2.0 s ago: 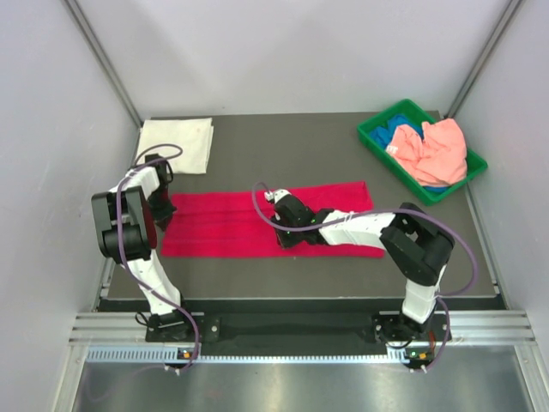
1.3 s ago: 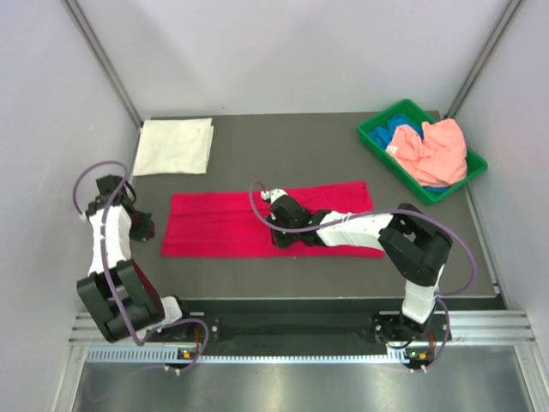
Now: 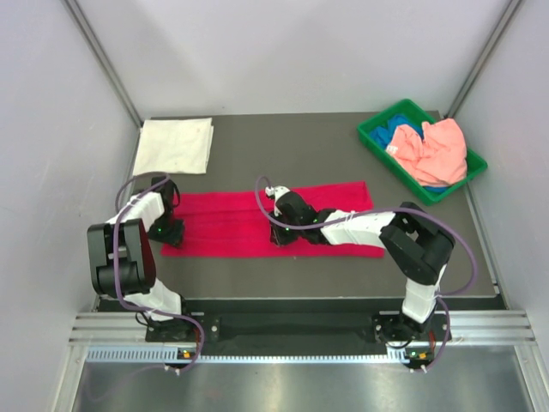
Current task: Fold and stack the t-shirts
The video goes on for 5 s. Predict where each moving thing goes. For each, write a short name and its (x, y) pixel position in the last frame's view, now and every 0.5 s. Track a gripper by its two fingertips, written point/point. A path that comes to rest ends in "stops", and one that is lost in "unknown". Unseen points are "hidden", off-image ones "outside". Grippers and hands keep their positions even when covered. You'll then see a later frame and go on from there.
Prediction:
robot's left gripper: (178, 248)/(179, 244) (173, 248)/(174, 247) (168, 249)/(168, 249) (166, 256)/(167, 253) (171, 248)/(172, 246) (173, 251)/(173, 249) (172, 249)/(172, 249) (167, 257)/(167, 257) (172, 254)/(174, 251) (173, 253)/(174, 250) (175, 249)/(176, 246)

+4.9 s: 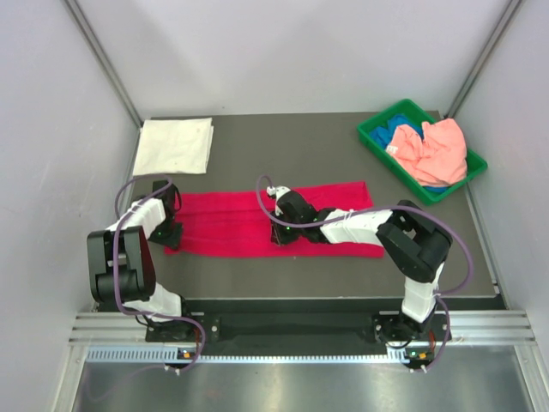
robot's left gripper: (175, 249)/(177, 246) (175, 247)/(175, 247) (165, 241)/(167, 237) (164, 254)/(165, 250) (163, 256)/(165, 250) (163, 252)/(165, 246) (161, 256)/(161, 256) (161, 260)/(162, 259) (154, 260)/(154, 260) (158, 274)/(158, 272) (156, 241)/(158, 237)
robot's right gripper: (272, 239)/(274, 238) (272, 239)/(274, 238) (272, 239)/(274, 238) (272, 239)/(274, 238) (273, 238)/(274, 238) (273, 238)/(275, 237) (273, 238)/(274, 238) (273, 238)/(274, 238) (273, 238)/(274, 237) (276, 237)/(278, 236) (299, 237)/(302, 236)

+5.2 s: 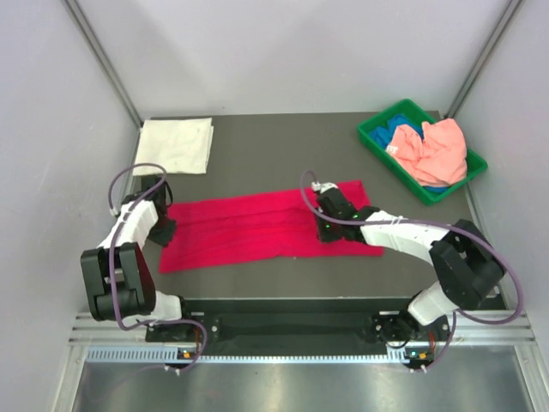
robot's left gripper: (165, 246)/(168, 242) (166, 255)/(169, 251) (158, 239)/(162, 235) (168, 205)/(173, 198) (168, 220)/(174, 211) (164, 230)/(170, 222) (164, 227)/(169, 220) (169, 223)/(170, 220) (166, 215)/(166, 215) (163, 219)/(163, 219) (162, 222)/(162, 222)
robot's right gripper: (319, 236)/(322, 235) (358, 231)/(361, 231) (373, 227)/(377, 228) (357, 185)/(364, 187) (323, 202)/(332, 198) (325, 207)/(333, 200) (328, 214)/(335, 208) (331, 211)/(331, 211) (333, 204)/(333, 204) (335, 200)/(335, 200) (338, 207)/(338, 207)

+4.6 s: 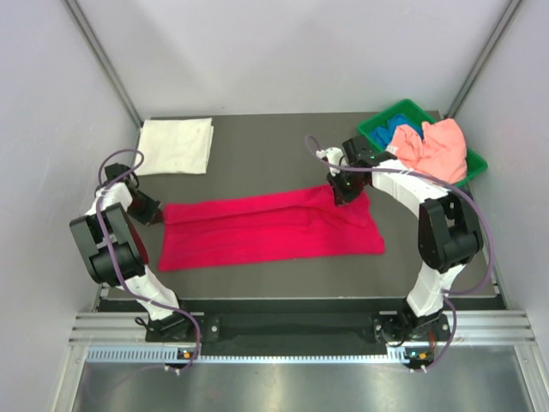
robot's left gripper: (163, 220)/(163, 220) (162, 223)/(162, 223) (161, 231)/(161, 231) (153, 228)/(159, 222) (168, 220)/(174, 213) (169, 223)/(174, 217) (198, 204)/(205, 199) (281, 229)/(288, 226) (310, 239)/(320, 236) stops
robot's right gripper: (336, 204)/(336, 204) (338, 206)/(338, 206) (339, 219)/(339, 219) (334, 226)/(338, 223) (323, 218)/(330, 212) (322, 225)/(326, 221) (326, 234)/(333, 230) (369, 211)/(379, 214) (368, 225)/(377, 231) (365, 223)/(373, 230) (364, 225)/(370, 232)

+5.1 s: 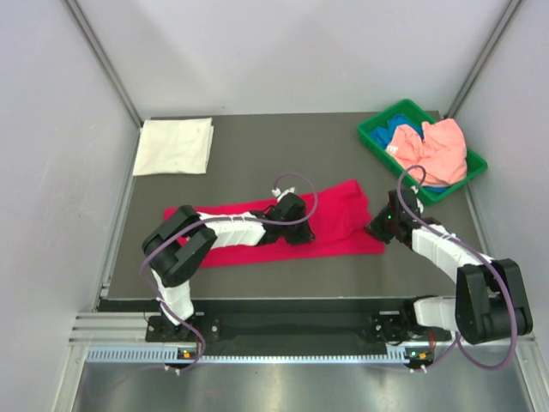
red t-shirt: (272, 229) (272, 229) (272, 230) (272, 230) (272, 230) (272, 230) (272, 230) (271, 222) (271, 215) stops
robot's left gripper: (312, 240)/(315, 239) (310, 238)/(310, 238) (304, 240)/(304, 240) (300, 242)/(300, 242) (297, 241)/(299, 241) (276, 217)/(282, 216) (218, 217)/(224, 215) (198, 215)/(203, 211) (172, 198)/(177, 194) (211, 212)/(217, 209) (233, 234)/(238, 232)
robot's right gripper: (365, 227)/(367, 230) (370, 224)/(370, 224) (368, 241)/(368, 241) (366, 242)/(366, 242) (368, 246)/(371, 249) (357, 198)/(366, 202) (351, 196)/(358, 198) (350, 182)/(350, 182) (333, 152)/(334, 152) (350, 148)/(358, 151) (364, 197)/(371, 203)

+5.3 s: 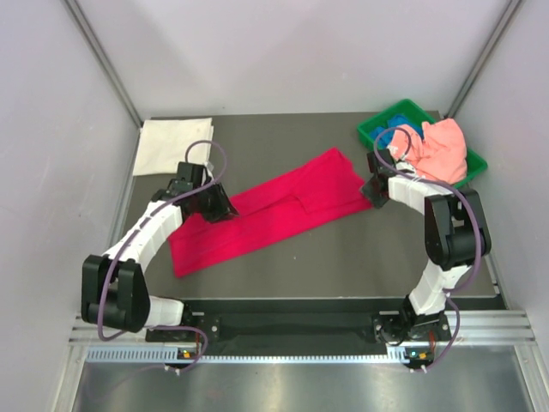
red t-shirt: (272, 213) (272, 212) (272, 212) (272, 212) (272, 209) (270, 206) (271, 201) (274, 195) stops
robot's left gripper: (233, 217)/(238, 214) (204, 195)/(209, 191) (200, 194)/(207, 191) (198, 193)/(206, 188) (195, 187)/(203, 182) (191, 201)/(198, 194) (187, 211)/(193, 203) (189, 219)/(195, 211) (204, 216)/(210, 208) stops
robot's right gripper: (367, 196)/(372, 202) (369, 193)/(374, 197) (375, 189)/(381, 195) (376, 198)/(376, 198) (375, 179)/(375, 179) (354, 153)/(354, 153) (340, 134)/(340, 134) (338, 125)/(341, 127) (317, 149)/(326, 154) (270, 247)/(277, 250) (254, 262)/(262, 264)

